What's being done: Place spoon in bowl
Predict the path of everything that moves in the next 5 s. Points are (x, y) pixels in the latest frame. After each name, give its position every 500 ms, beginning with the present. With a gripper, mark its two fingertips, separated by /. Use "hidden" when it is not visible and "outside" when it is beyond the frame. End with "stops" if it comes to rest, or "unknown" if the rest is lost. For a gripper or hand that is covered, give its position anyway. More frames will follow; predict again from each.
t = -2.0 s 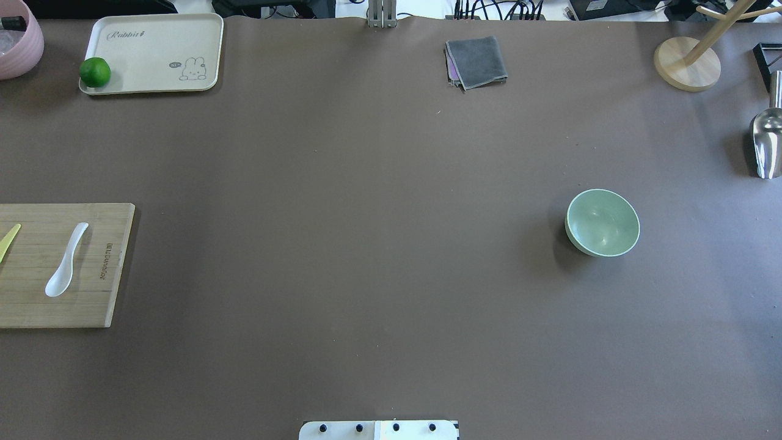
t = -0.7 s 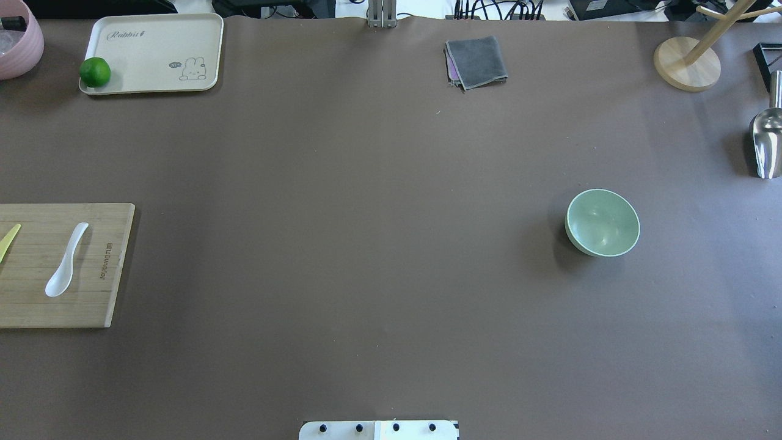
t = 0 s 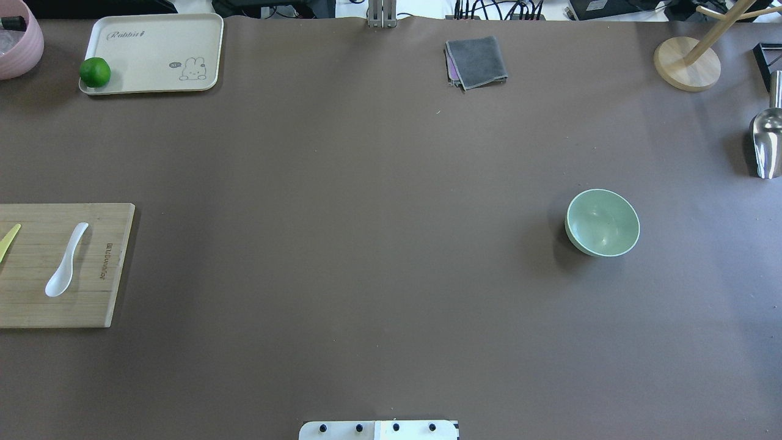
light green bowl: (602, 224) (602, 224) (602, 224) (602, 224) (602, 224) (602, 224) (602, 222) (597, 209) (577, 209) (491, 214) (428, 237)
robot's left gripper: outside outside outside outside outside outside outside outside outside (7, 176)/(50, 180) (54, 208)/(91, 214)
robot's right gripper: outside outside outside (727, 186)/(768, 187) (645, 196)/(686, 195) (614, 201)/(652, 199) (611, 207)/(641, 205) (622, 208)/(624, 208) (599, 204)/(601, 204) (505, 224)/(507, 224) (444, 252)/(446, 252)

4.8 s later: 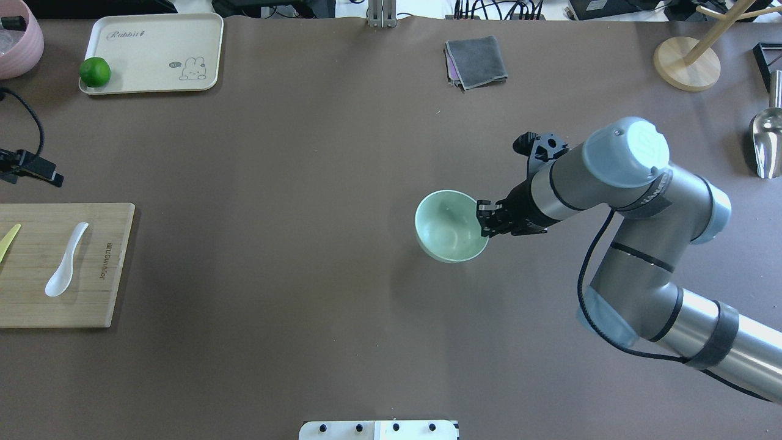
light green bowl: (452, 226) (399, 250) (390, 256) (389, 259) stops
white soup spoon: (66, 263) (66, 263) (66, 263) (66, 262) (65, 261) (89, 253) (250, 242) (356, 253) (385, 254) (390, 249) (390, 249)
robot's left gripper: (39, 197)/(79, 201) (63, 219)/(99, 225) (68, 234)/(98, 241) (74, 242)/(94, 246) (81, 241)/(88, 243) (132, 220)/(139, 221) (270, 210)/(278, 209) (372, 226)/(380, 226) (362, 225)/(394, 224) (254, 194)/(297, 200) (79, 164)/(116, 181)
robot's right gripper: (463, 242)/(465, 243) (428, 258)/(430, 258) (421, 262)/(423, 262) (409, 258)/(431, 262) (402, 245)/(448, 253) (435, 224)/(482, 235) (527, 201)/(572, 206) (596, 194)/(640, 194) (611, 200)/(656, 200) (636, 198)/(681, 198) (716, 187)/(760, 183)

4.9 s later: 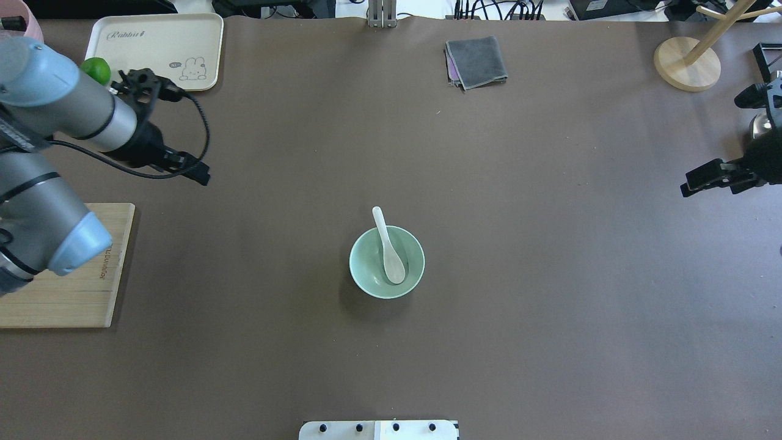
robot's left gripper: (112, 165)/(150, 181) outside outside outside outside outside outside outside outside stops
robot's right gripper: (699, 190)/(743, 186) outside outside outside outside outside outside outside outside outside outside

